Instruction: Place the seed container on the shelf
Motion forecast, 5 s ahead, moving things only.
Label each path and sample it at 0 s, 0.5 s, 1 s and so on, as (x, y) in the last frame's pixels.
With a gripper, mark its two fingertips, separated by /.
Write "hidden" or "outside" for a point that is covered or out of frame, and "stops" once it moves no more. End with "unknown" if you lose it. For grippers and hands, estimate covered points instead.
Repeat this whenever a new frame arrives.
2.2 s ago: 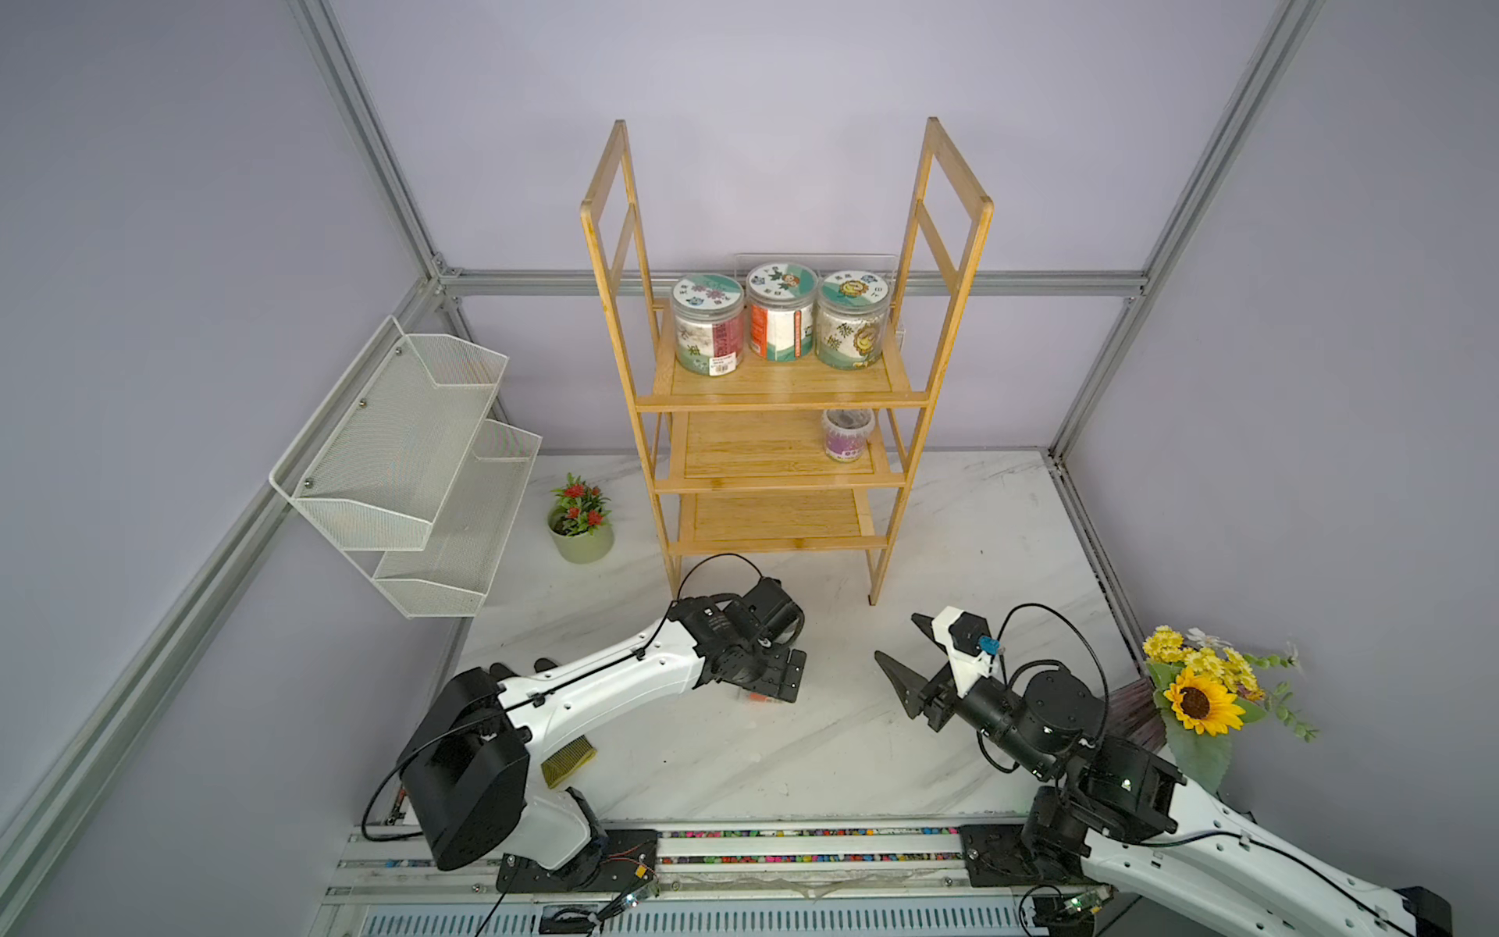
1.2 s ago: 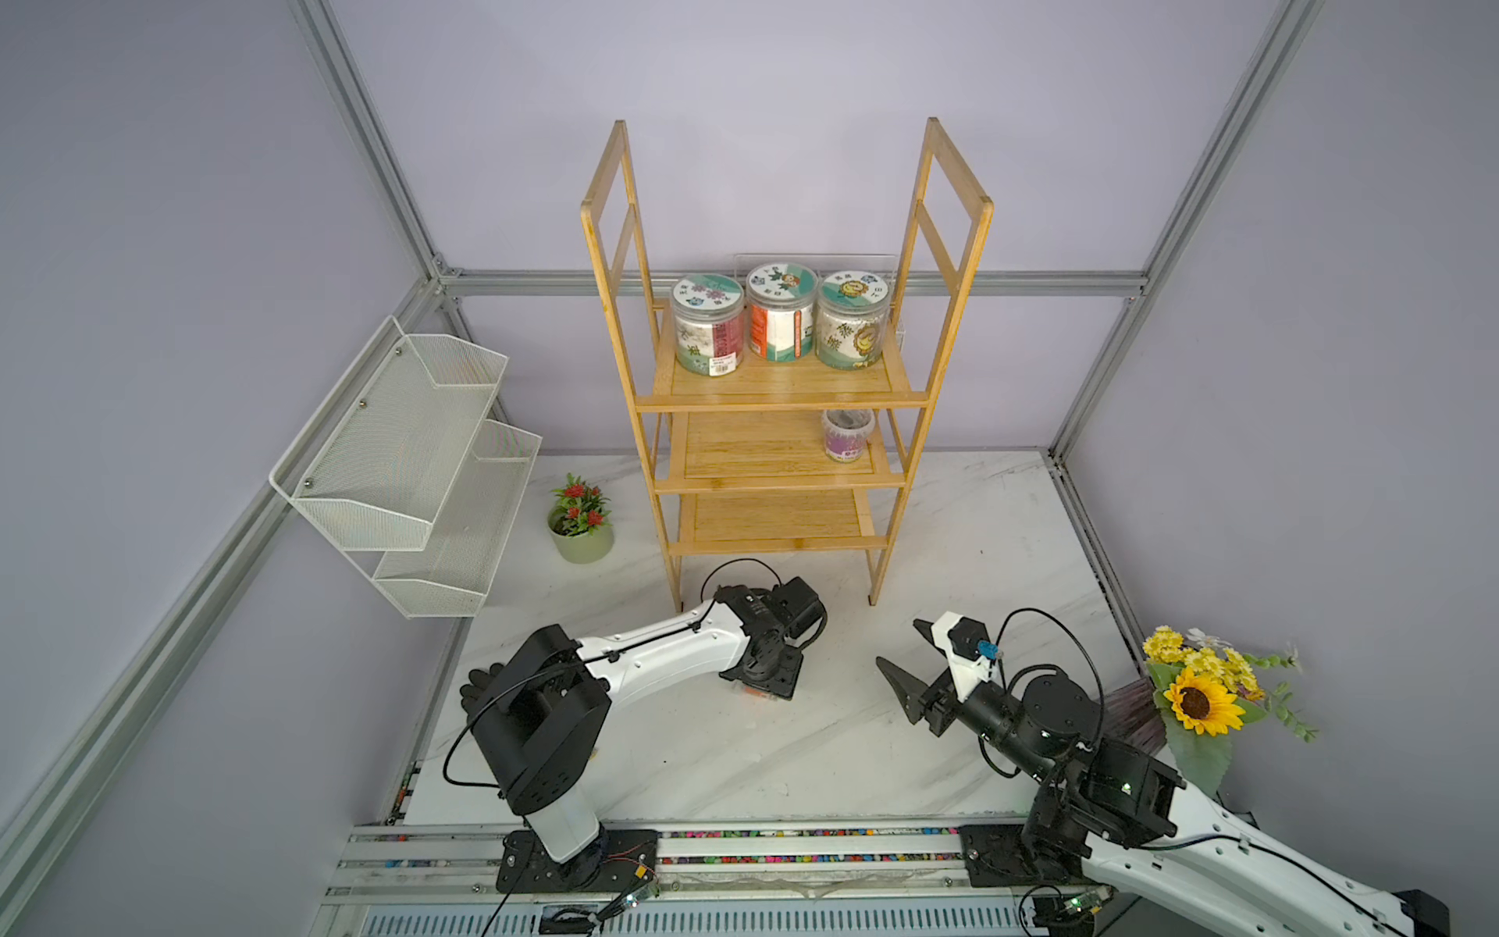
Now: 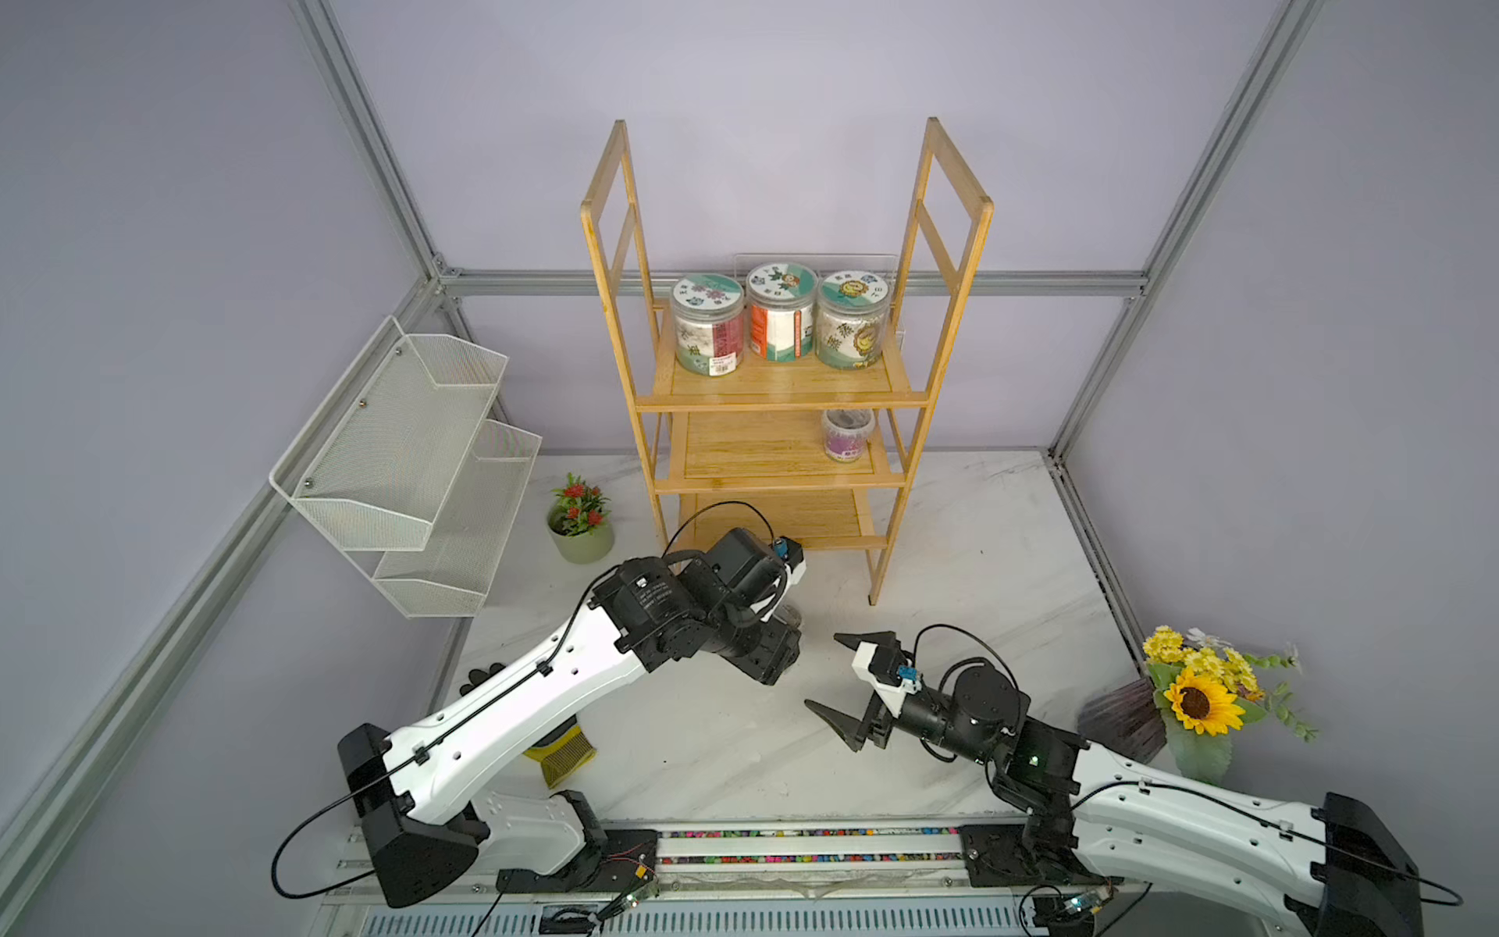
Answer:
small clear seed container with red label: hidden hidden hidden (792, 630) (792, 630) (817, 630) (834, 640) (837, 641) (838, 644) (832, 643) (823, 641)
left gripper: (759, 616)/(789, 644) (768, 616)/(797, 648) (774, 616)/(802, 649) (779, 616)/(807, 649) (775, 611)/(813, 654) (707, 588)/(768, 618) (752, 607)/(787, 623) (784, 611)/(796, 630) (794, 618)/(802, 637) (796, 624)/(809, 644) (789, 625)/(812, 649)
right gripper: (834, 635)/(803, 700) (810, 622)/(779, 693) (798, 617)/(776, 681) (796, 620)/(783, 672) (801, 621)/(792, 672) (839, 618)/(808, 661) (855, 621)/(824, 670) (858, 622)/(829, 674) (858, 624)/(828, 678) (852, 624)/(824, 678) (843, 621)/(816, 674)

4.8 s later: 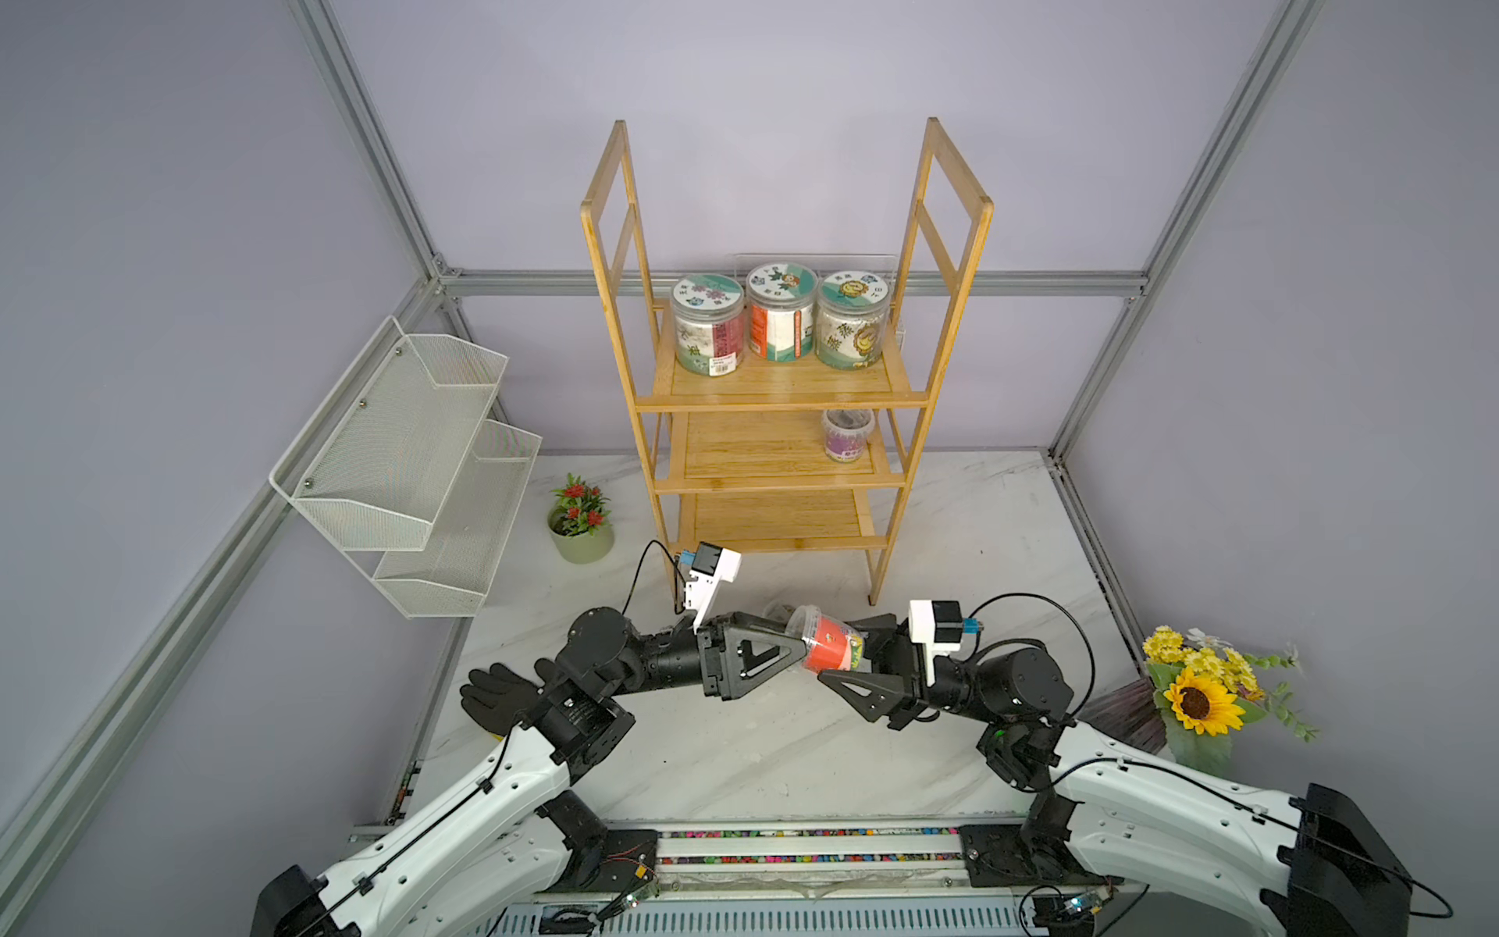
small clear seed container with red label: (824, 642) (819, 640) (817, 641) (810, 635) (780, 597) (777, 544) (792, 490) hidden hidden hidden hidden
left gripper: (789, 625)/(810, 649) (788, 624)/(815, 649) (787, 624)/(818, 650) (781, 619)/(816, 644) (755, 584)/(800, 602) (751, 537)/(809, 542) (767, 478)/(825, 483) (769, 448)/(825, 453) (763, 431)/(816, 437) stops
right gripper: (846, 621)/(817, 675) (839, 621)/(812, 673) (836, 621)/(810, 674) (837, 619)/(816, 677) (853, 617)/(849, 684) (903, 635)/(896, 703) (920, 647)/(911, 713) (928, 652)/(919, 717) stops

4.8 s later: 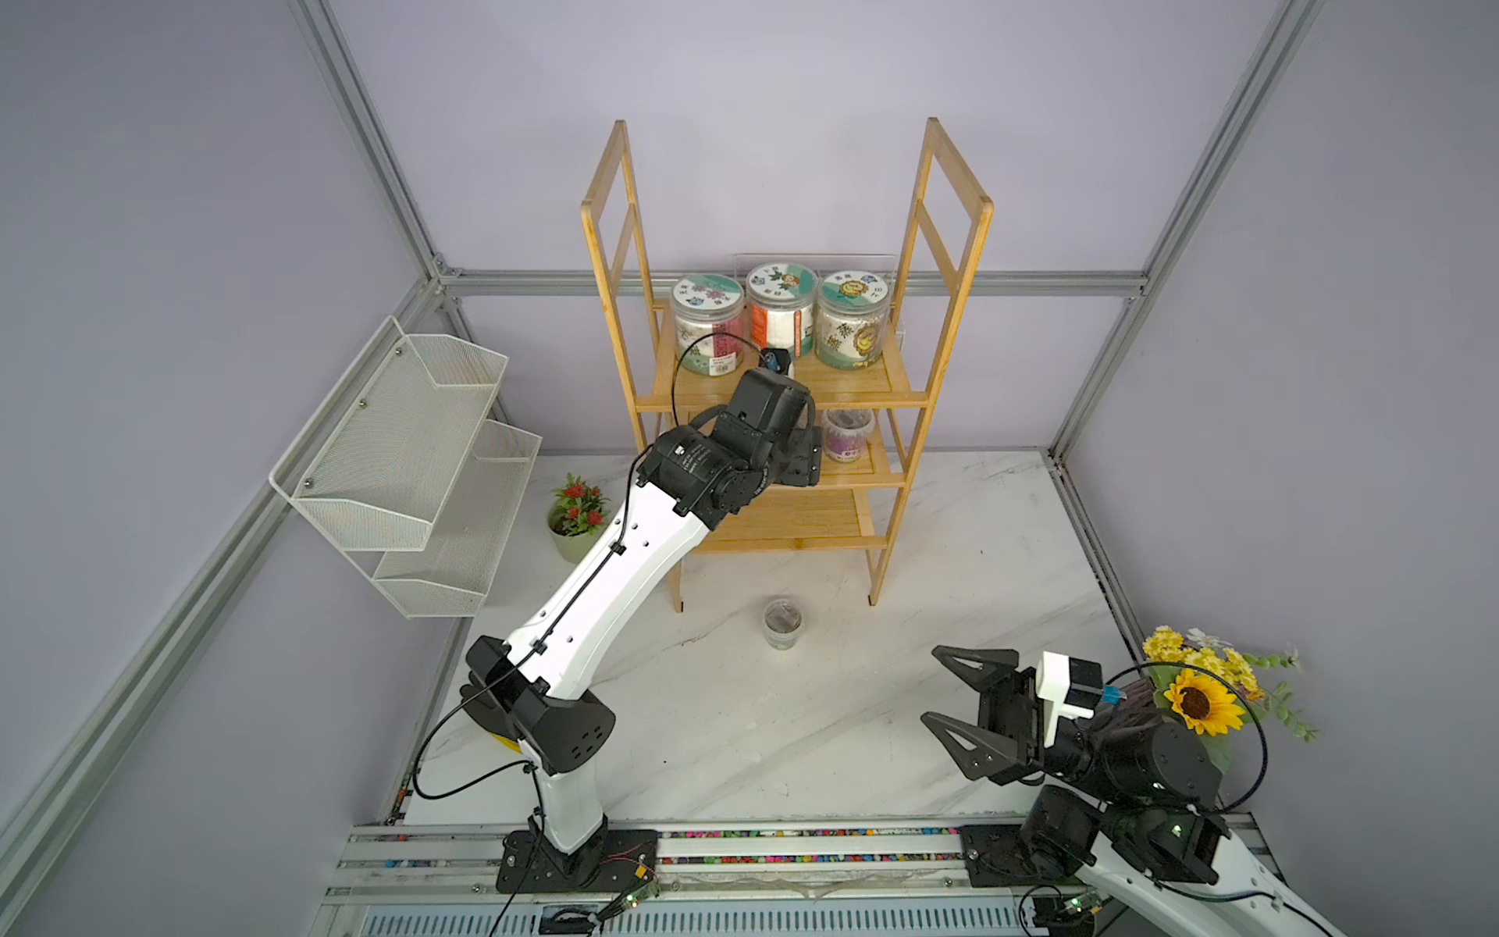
left gripper: (759, 424)/(815, 431) (754, 422)/(820, 429) (754, 422)/(820, 429) (753, 438)/(817, 445) (754, 448)/(814, 454) (758, 441)/(810, 445) (757, 431)/(810, 435) (753, 431)/(815, 437) (744, 444)/(814, 451) (713, 499)/(780, 507) (681, 569)/(744, 578)
right gripper: (932, 649)/(921, 714) (932, 649)/(923, 714) (932, 649)/(923, 714) (932, 648)/(923, 714) (932, 647)/(923, 714) (932, 647)/(922, 714) (932, 647)/(921, 714) (932, 645)/(919, 712) (931, 642)/(916, 705) (923, 631)/(904, 683) (915, 625)/(892, 668)

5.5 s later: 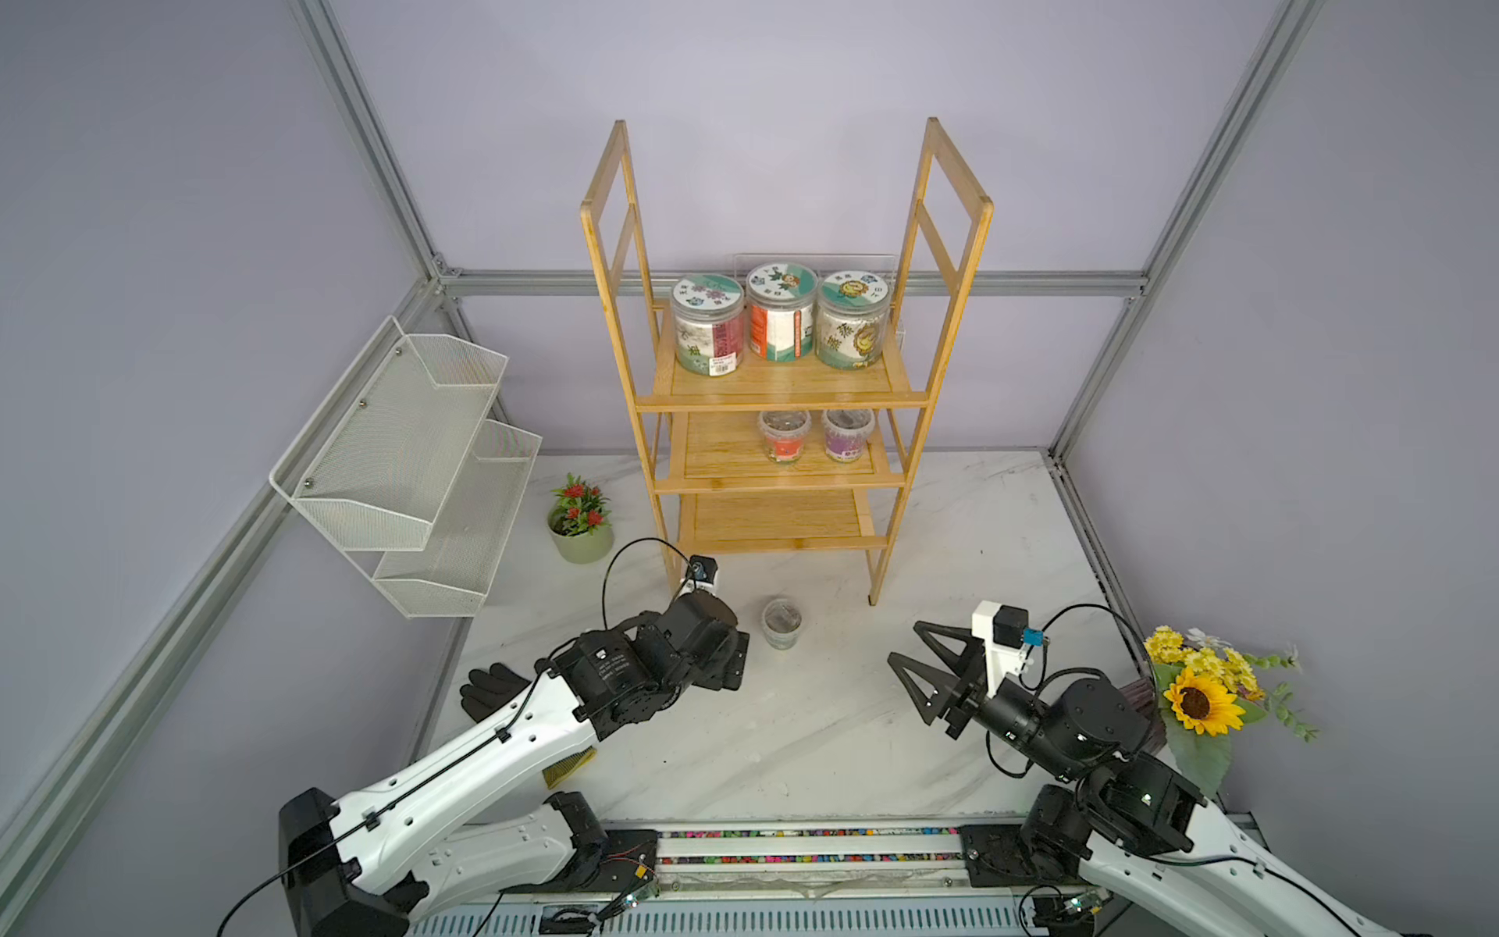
left gripper: (691, 625)/(749, 635) (714, 640)/(768, 649) (744, 619)/(801, 629) (761, 611)/(819, 625) stops

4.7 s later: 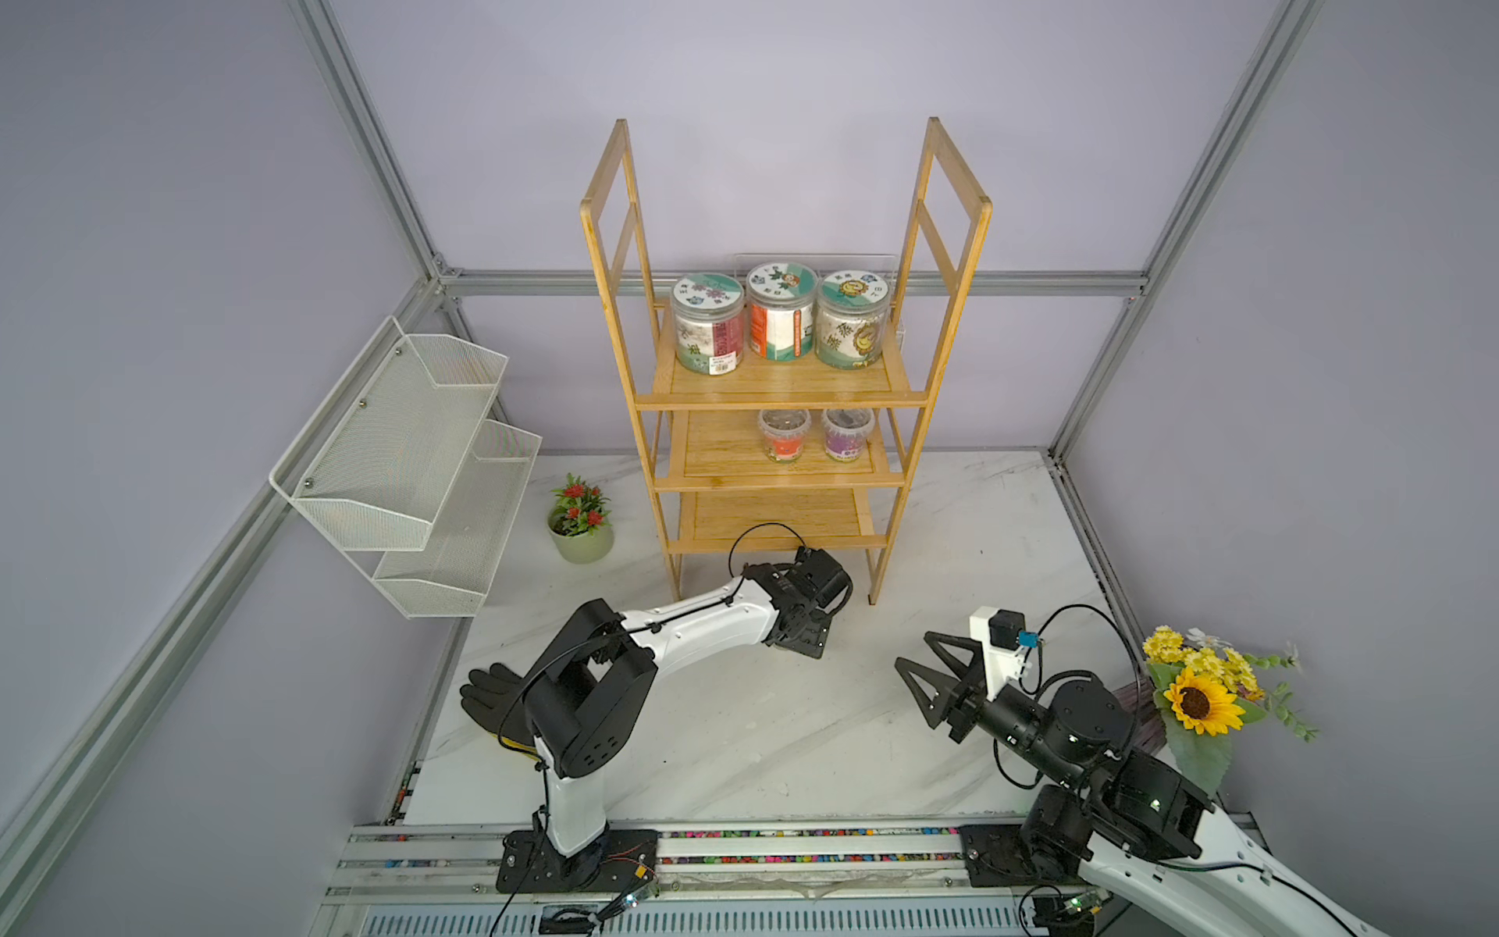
left gripper: (759, 609)/(817, 623) (757, 608)/(814, 623) (756, 606)/(812, 623) (754, 604)/(810, 623) (764, 604)/(820, 618) (766, 604)/(822, 618) (766, 606)/(819, 620) (767, 607)/(814, 620) (767, 604)/(809, 616) (757, 592)/(800, 603) (725, 575)/(772, 583)

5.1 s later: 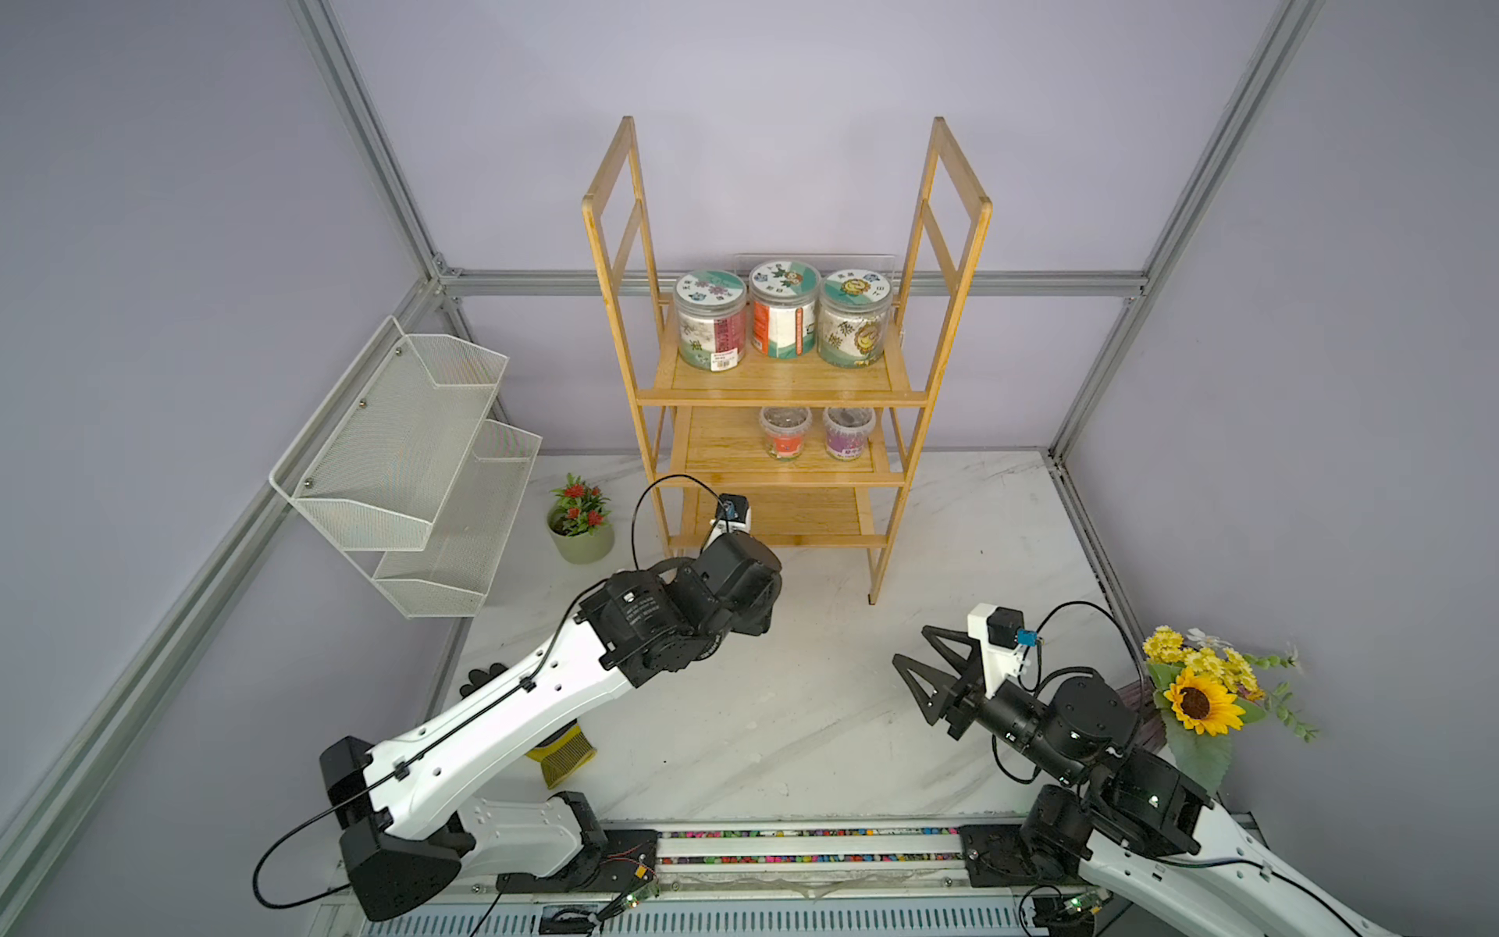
left gripper: (719, 572)/(766, 579) (713, 512)/(763, 519) (706, 464)/(757, 471) (702, 443)/(753, 450) (705, 433)/(757, 440) (707, 430)/(759, 437) (708, 427)/(761, 434) (710, 424)/(764, 431) (706, 430)/(766, 437) (703, 436)/(769, 443) (700, 440)/(771, 447)

